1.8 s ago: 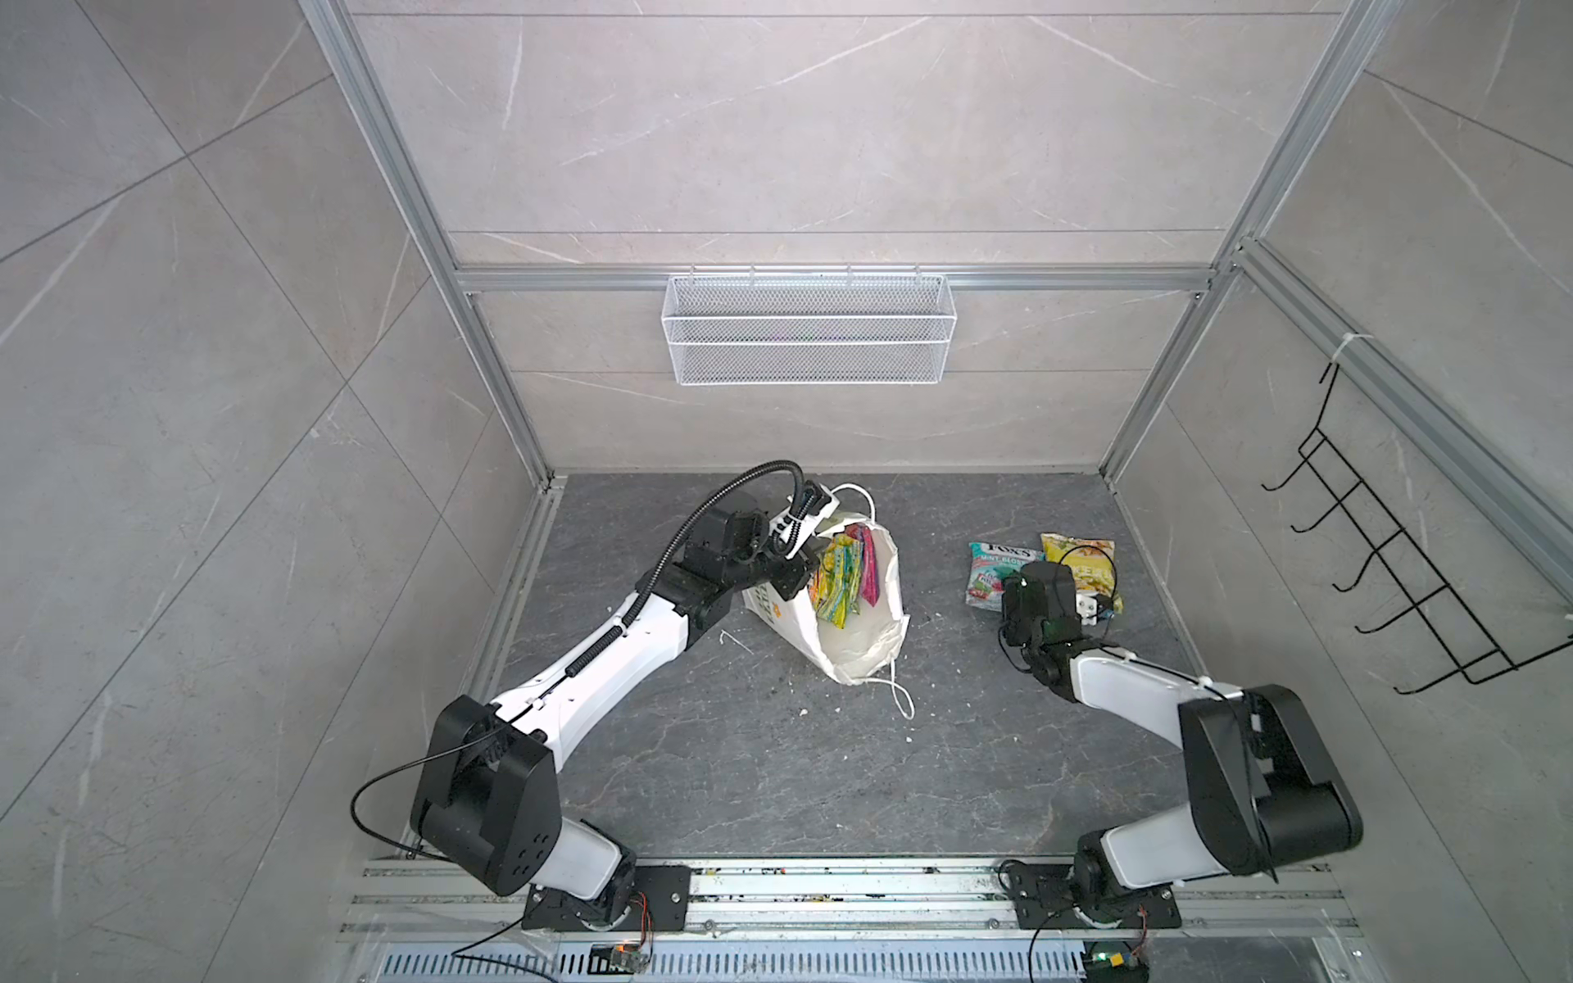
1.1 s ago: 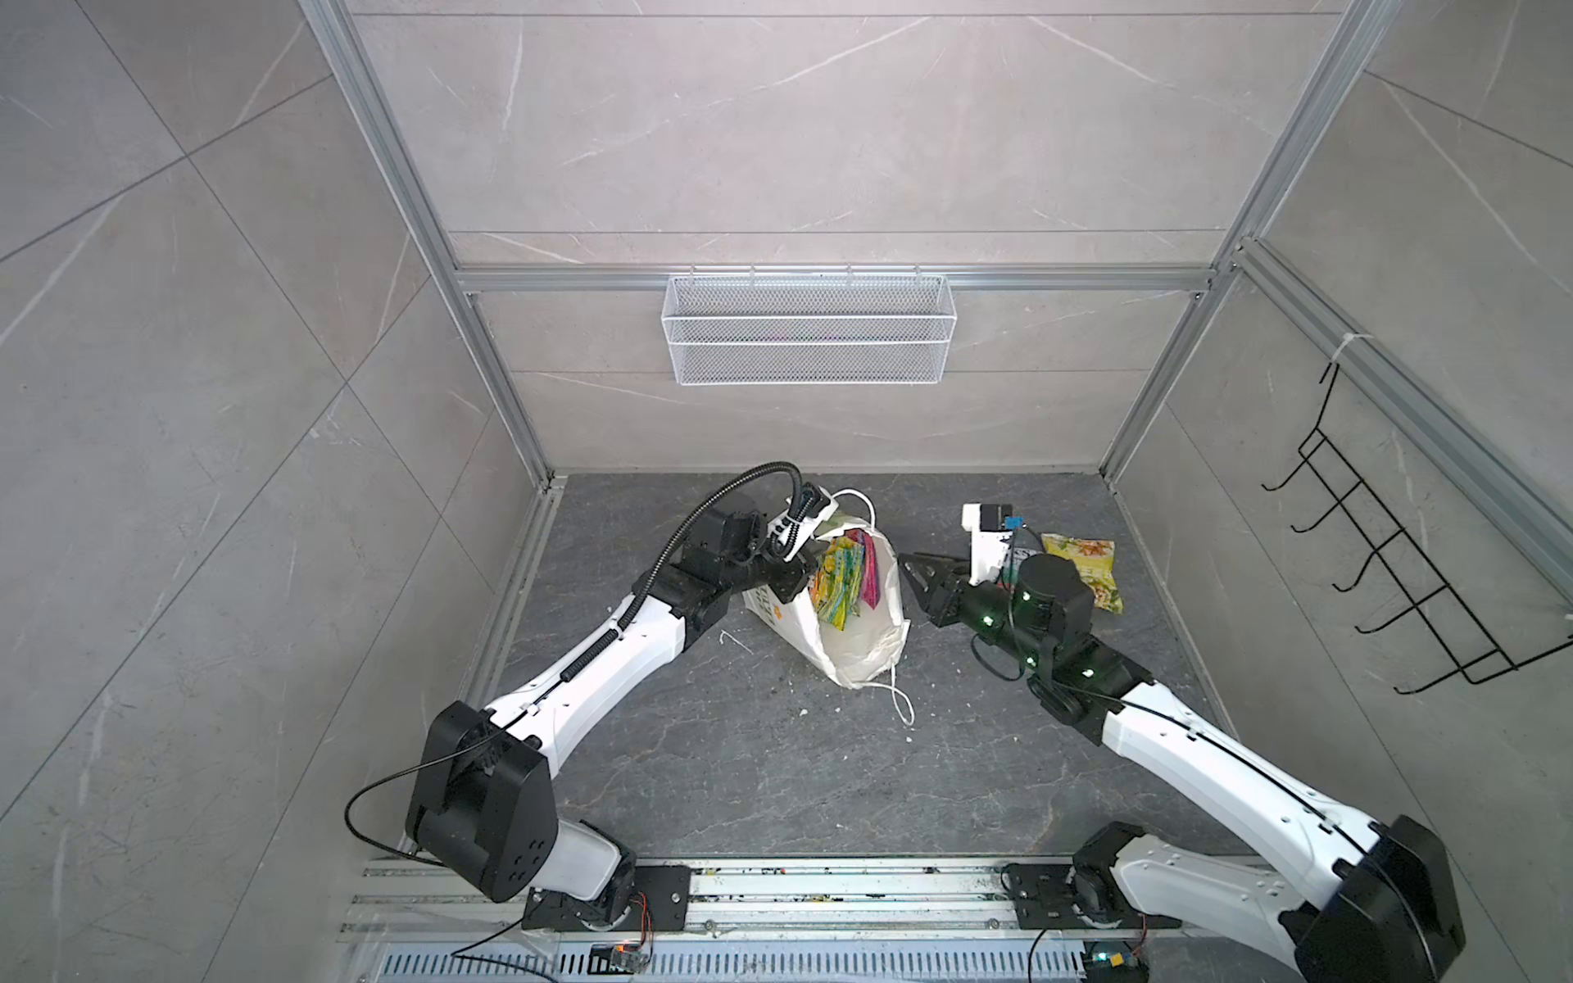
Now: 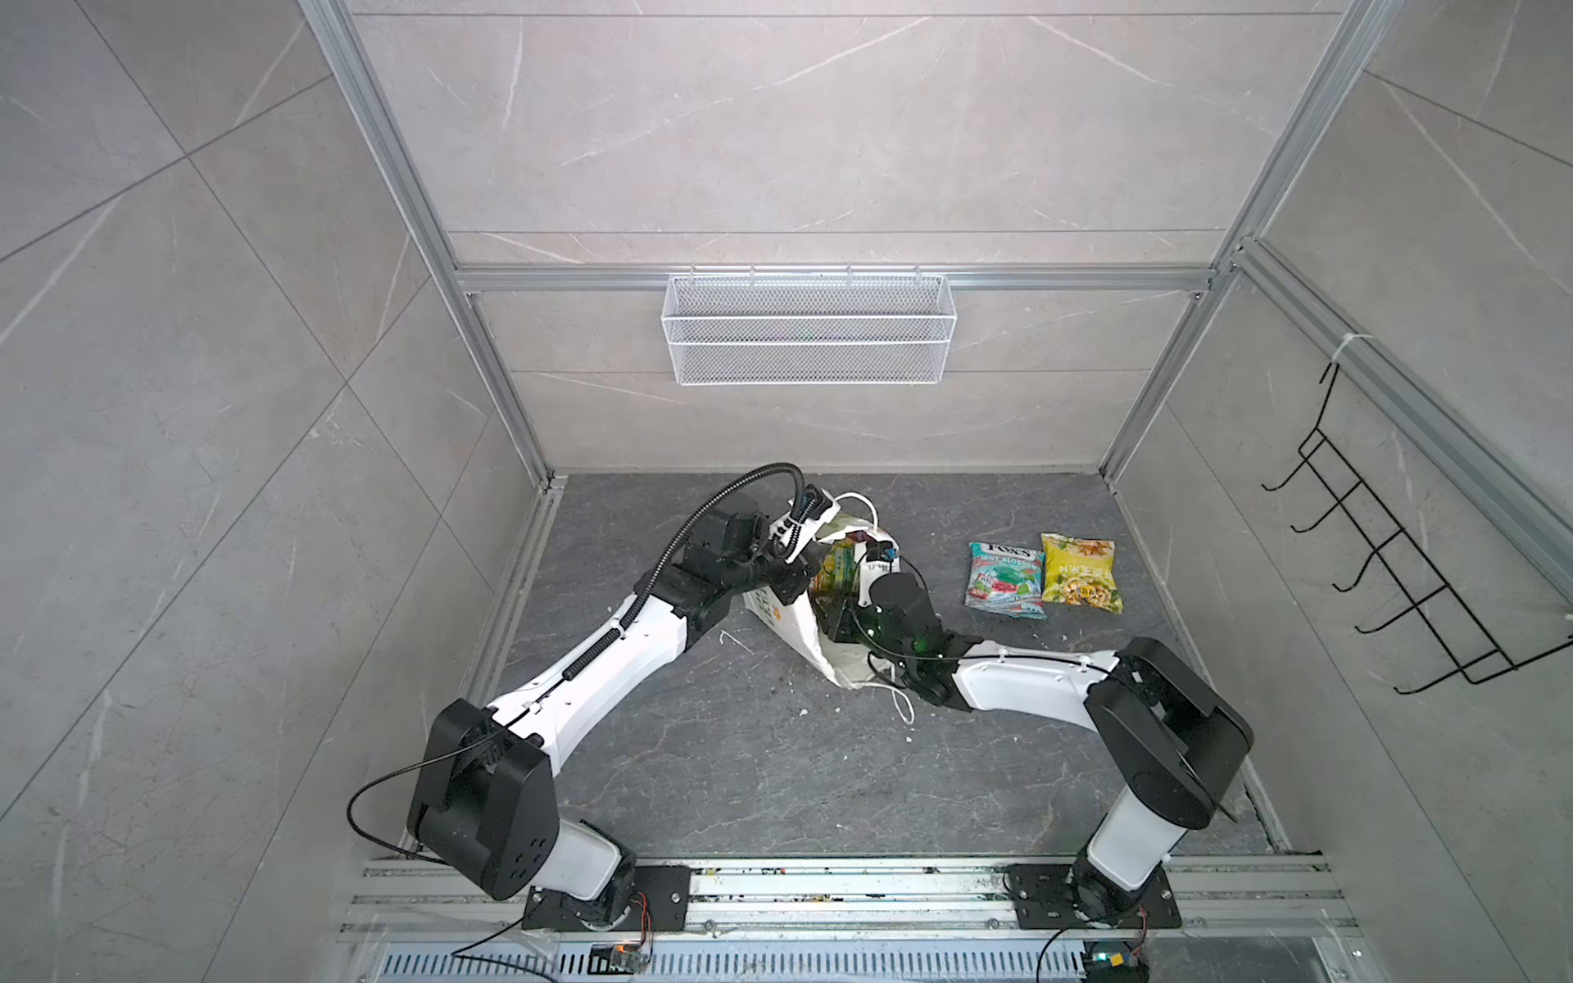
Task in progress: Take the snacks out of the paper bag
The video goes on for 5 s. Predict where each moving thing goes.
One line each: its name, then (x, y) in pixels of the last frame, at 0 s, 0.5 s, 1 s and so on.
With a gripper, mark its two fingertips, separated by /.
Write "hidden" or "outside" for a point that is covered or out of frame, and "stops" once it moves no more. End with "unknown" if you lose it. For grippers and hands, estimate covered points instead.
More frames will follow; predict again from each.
orange candy packet: (823, 575) (824, 575) (825, 575) (826, 575) hidden hidden hidden (841, 576) (857, 579) (918, 559) (988, 533)
right gripper: (821, 607)/(826, 587) (821, 605)/(827, 586) (821, 603)/(828, 585) (823, 602)/(830, 585) (813, 594)/(821, 579) (811, 590)/(817, 581) (823, 590)/(827, 581) (839, 588)/(842, 578) (861, 582)/(864, 573) (918, 558)/(920, 549) (981, 528)/(983, 519)

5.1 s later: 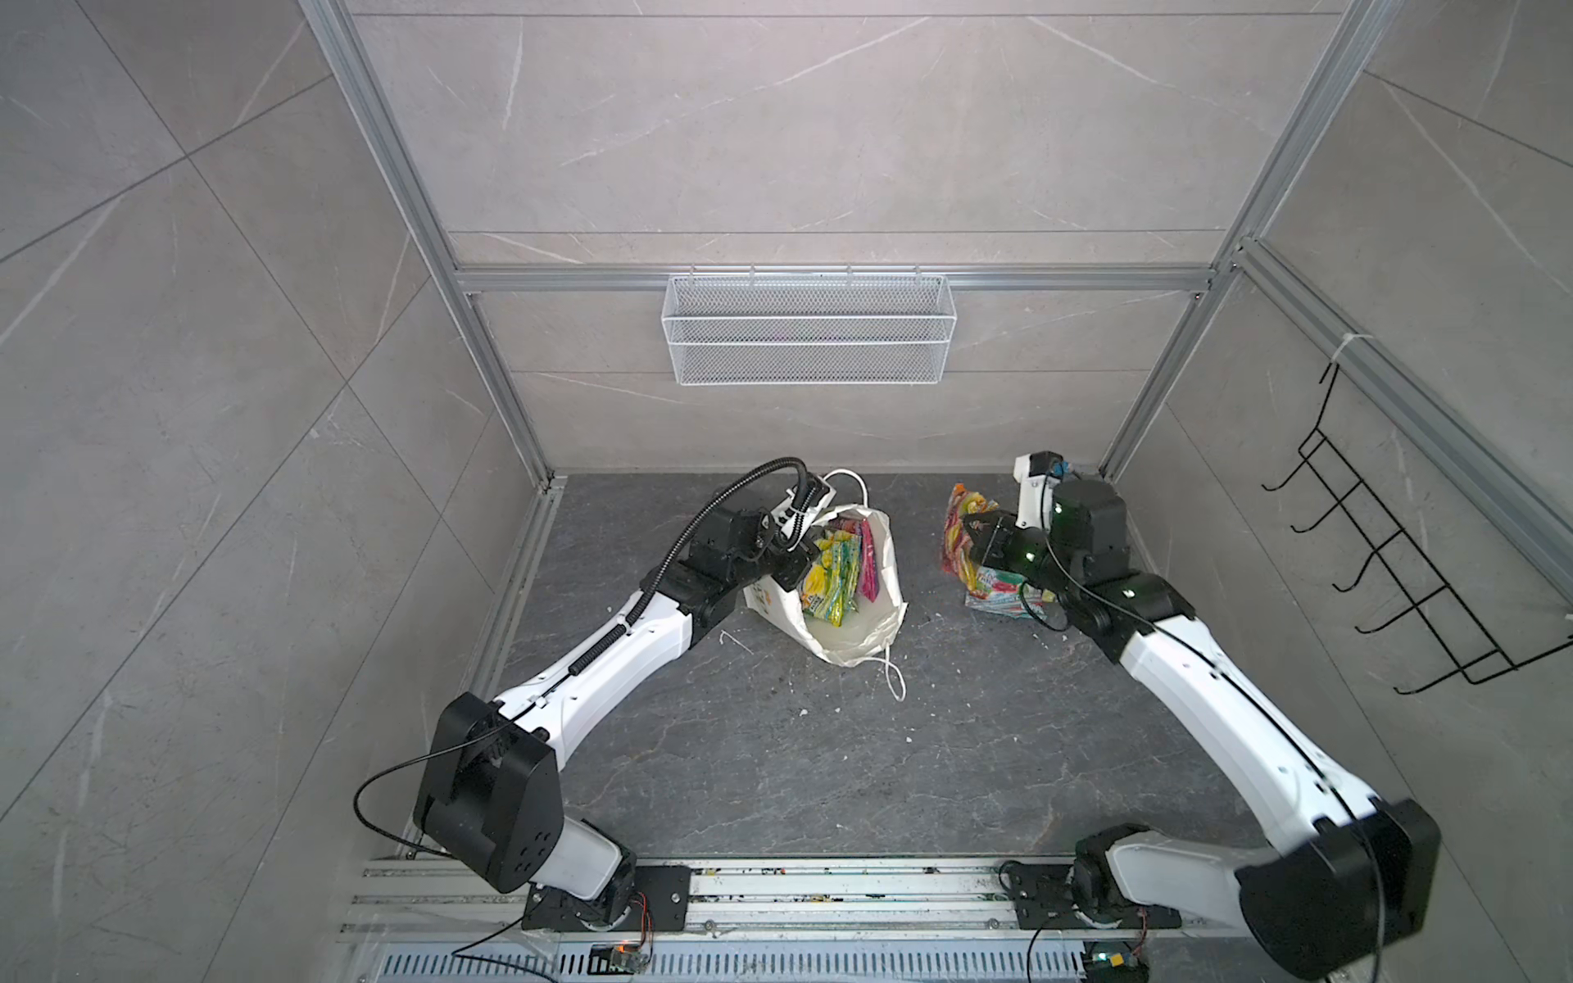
orange candy packet: (971, 538) (917, 555) (923, 558) stops
right gripper: (966, 526)/(968, 516) (924, 541)/(927, 531) (937, 539)/(941, 531) (949, 543)/(954, 536) (946, 543)/(954, 536) (956, 533)/(968, 531) (988, 580)/(999, 576) (1003, 601)/(1013, 596) (1004, 594)/(1014, 589) (987, 570)/(995, 564) (927, 554)/(935, 547)

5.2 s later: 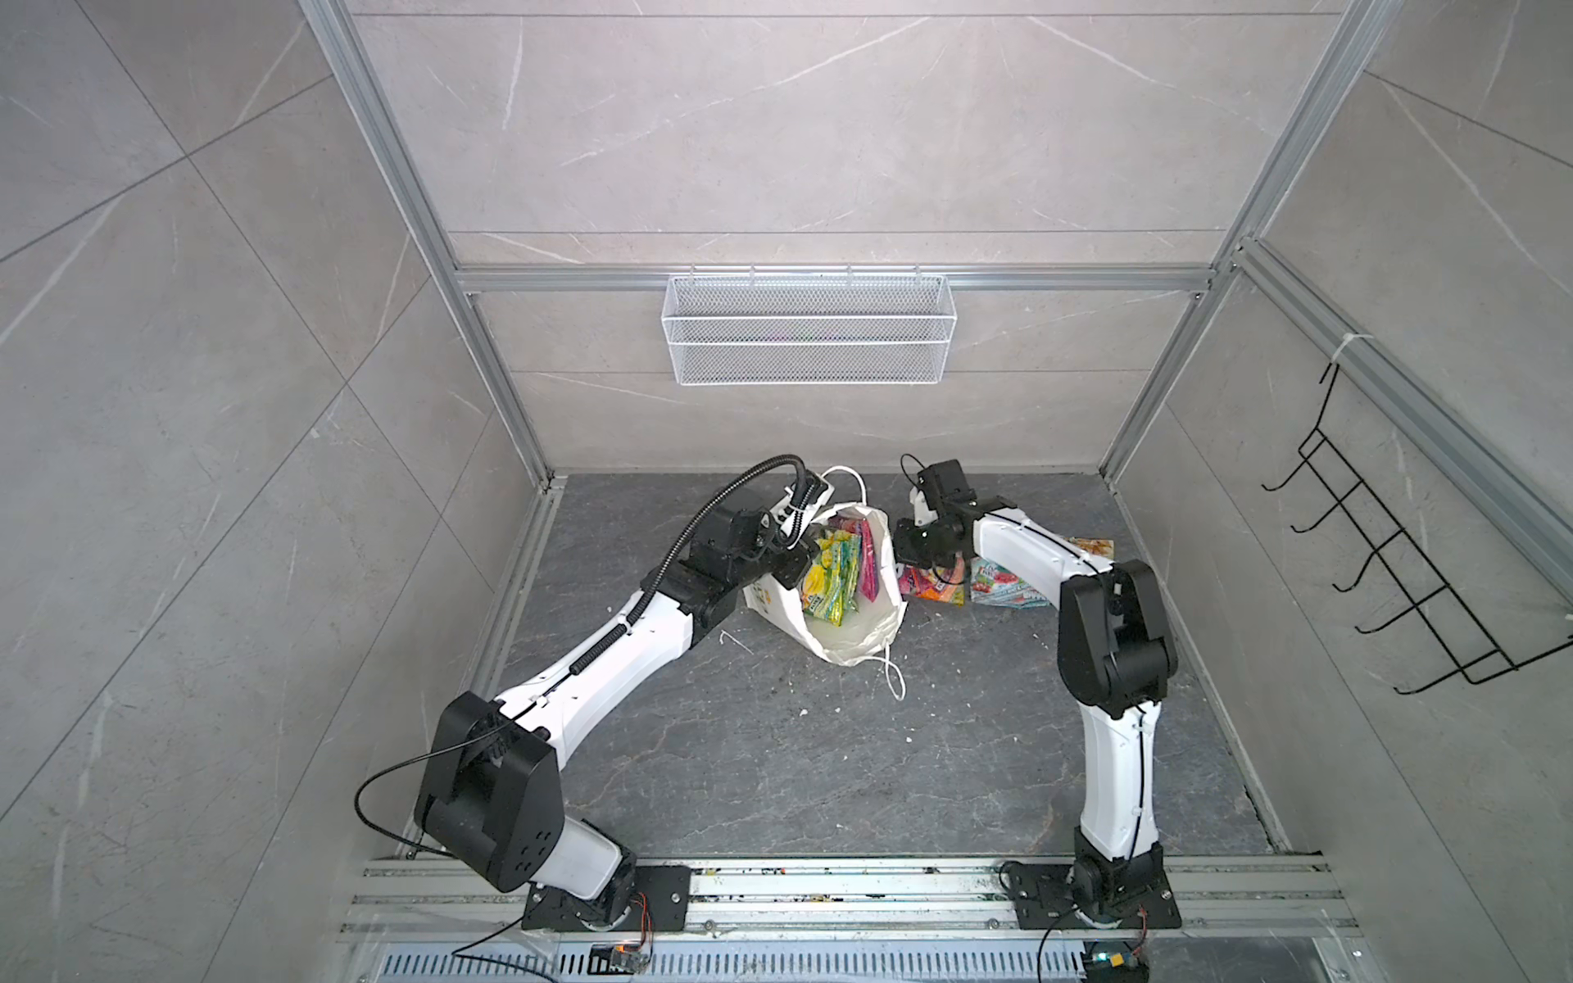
right gripper: (895, 555)/(902, 548) (899, 572)/(909, 569) (906, 579)/(916, 577) (907, 580)/(917, 578) (917, 537)/(923, 525) (885, 578)/(888, 561) (837, 603)/(841, 584) (824, 595)/(829, 576) stops

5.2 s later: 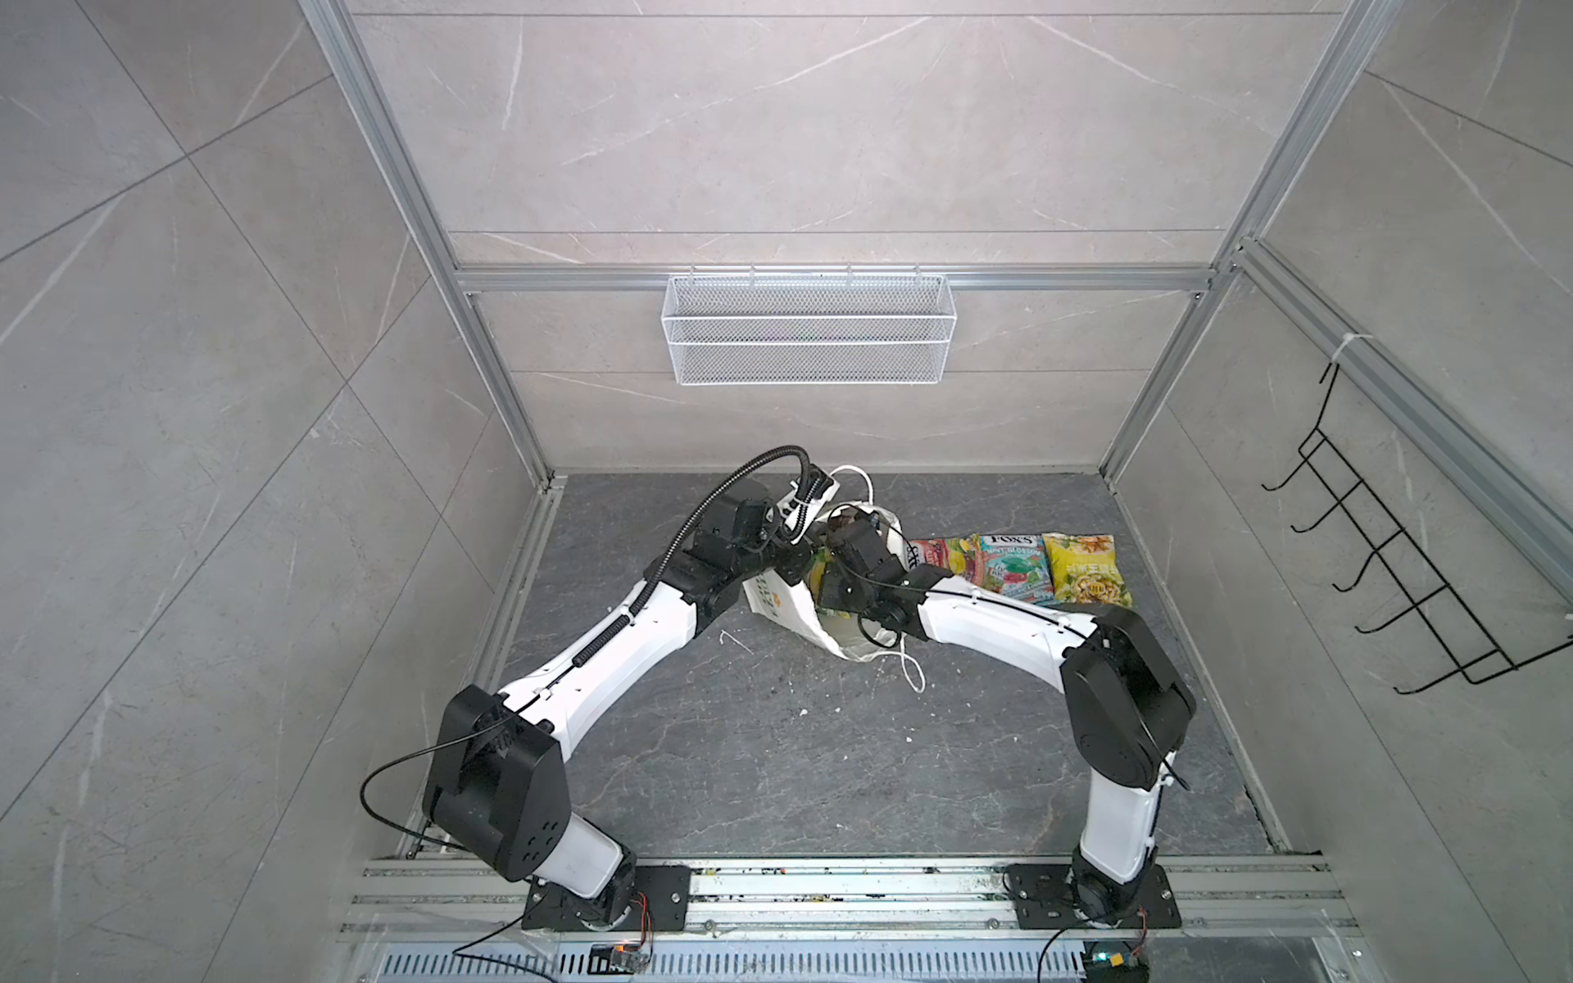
green candy packet: (836, 570) (838, 565) (843, 562) (852, 563) (885, 561) (972, 550) (1051, 585) (1051, 657) (1081, 666) (1092, 663) (1078, 659)
right gripper: (823, 585)/(826, 575) (836, 585)/(838, 575) (851, 582)/(853, 572) (870, 584)/(873, 574) (914, 585)/(917, 575) (998, 578)/(1000, 569) (1050, 599)/(1054, 591) (1041, 639)/(1048, 637) (1065, 645)/(1073, 643) stops

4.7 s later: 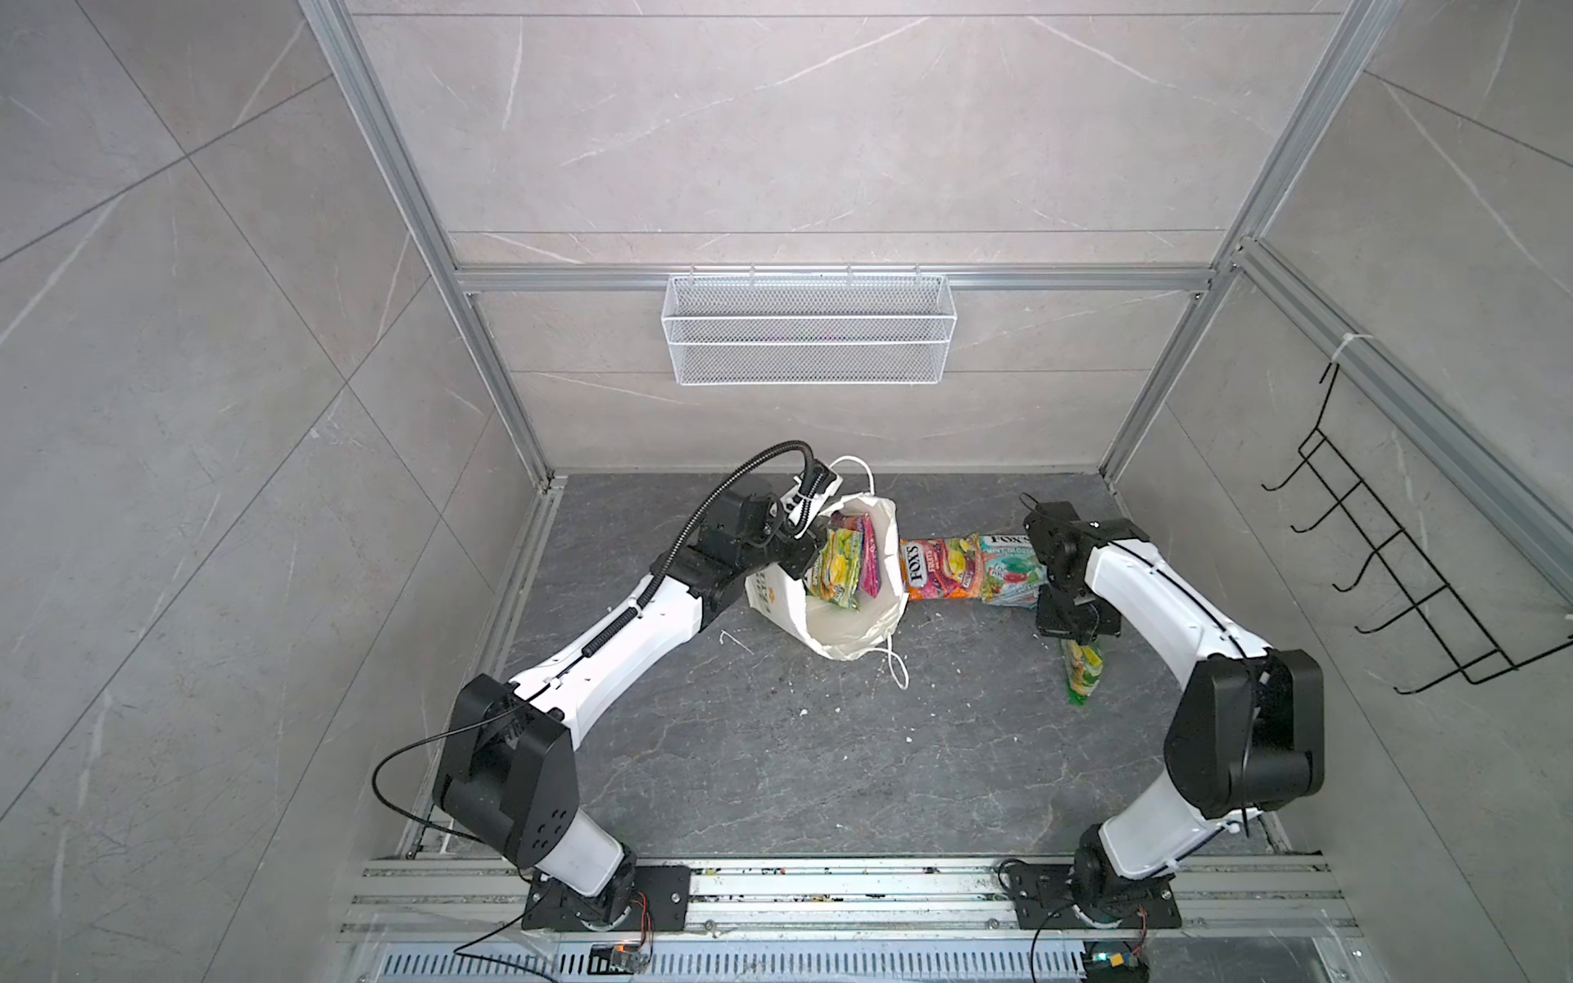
green candy packet: (1081, 661) (1075, 658) (1068, 654) (1082, 647) (1103, 642) (1115, 643) stops
right gripper: (1067, 636)/(1074, 634) (1067, 633)/(1075, 631) (1067, 630)/(1076, 627) (1075, 623)/(1085, 620) (1089, 615)/(1099, 613) (1096, 613)/(1109, 612) (1124, 646)/(1135, 638) (1145, 679)/(1152, 664) (1144, 675)/(1151, 661) (1130, 648)/(1135, 633) (1109, 611)/(1109, 593)

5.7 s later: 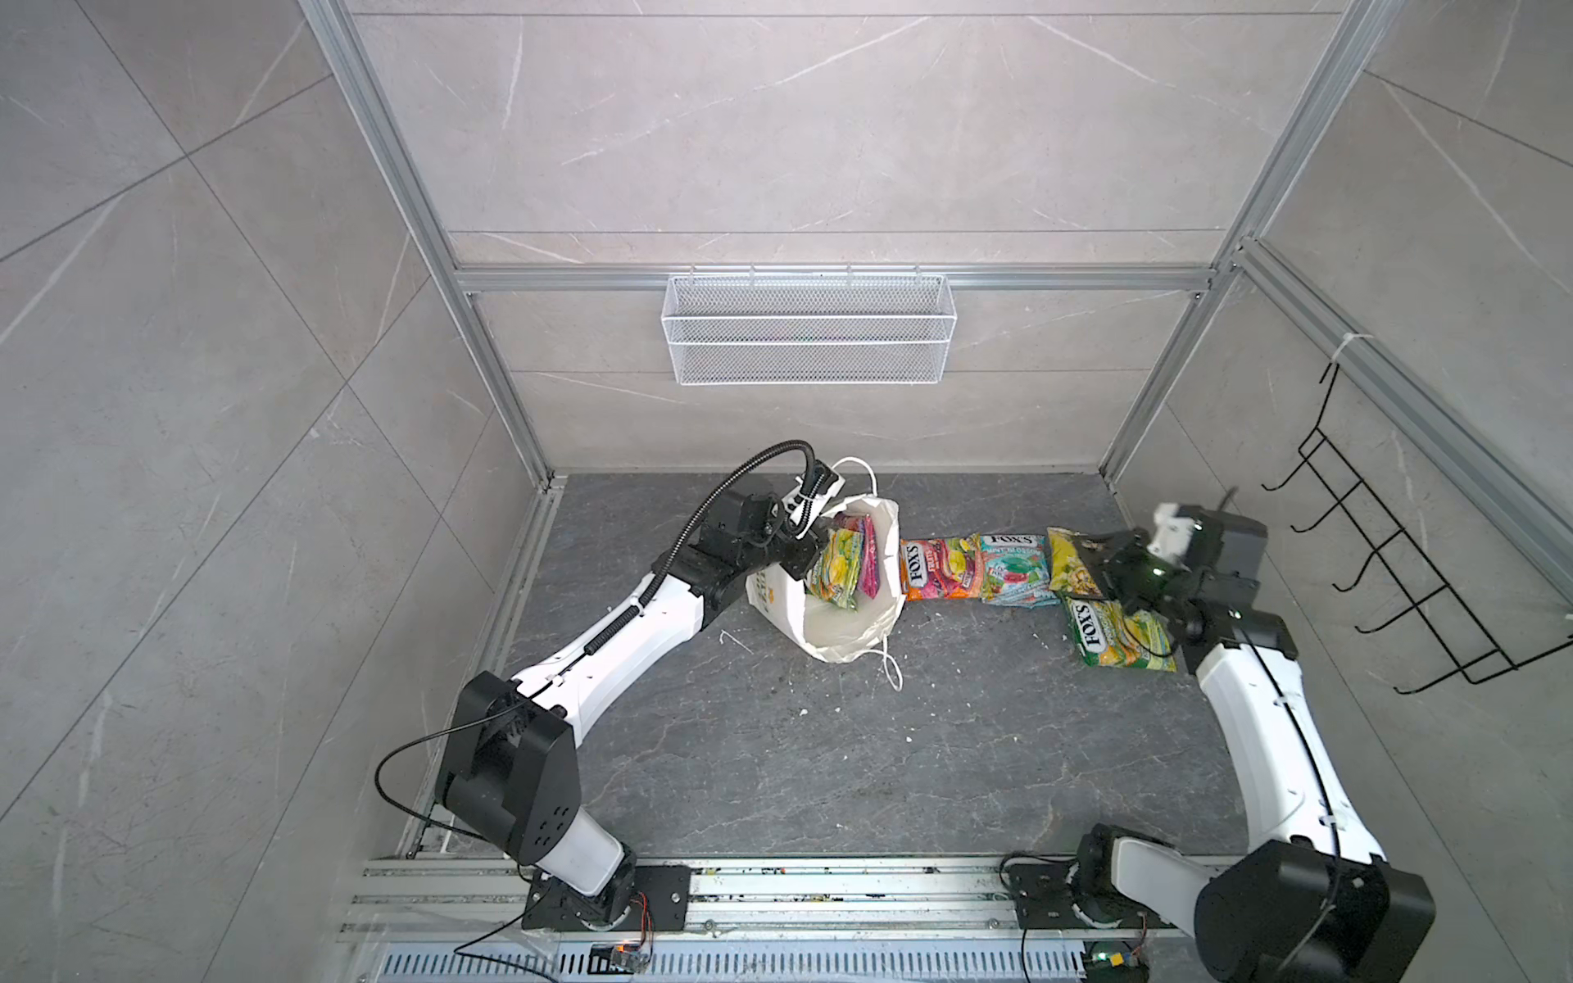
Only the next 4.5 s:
yellow-green snack packet: (836, 565) (836, 565) (836, 565) (838, 566) (843, 567) (845, 568) (849, 565) (855, 560) (861, 555) (868, 550)
right gripper: (1081, 560)/(1074, 541) (860, 595)/(863, 578) (838, 601)/(841, 581) (842, 593)/(847, 573) (846, 589)/(851, 570) (842, 584)/(847, 569) (842, 582)/(847, 572) (855, 585)/(860, 575) (859, 581)/(864, 571) (865, 573)/(870, 563)

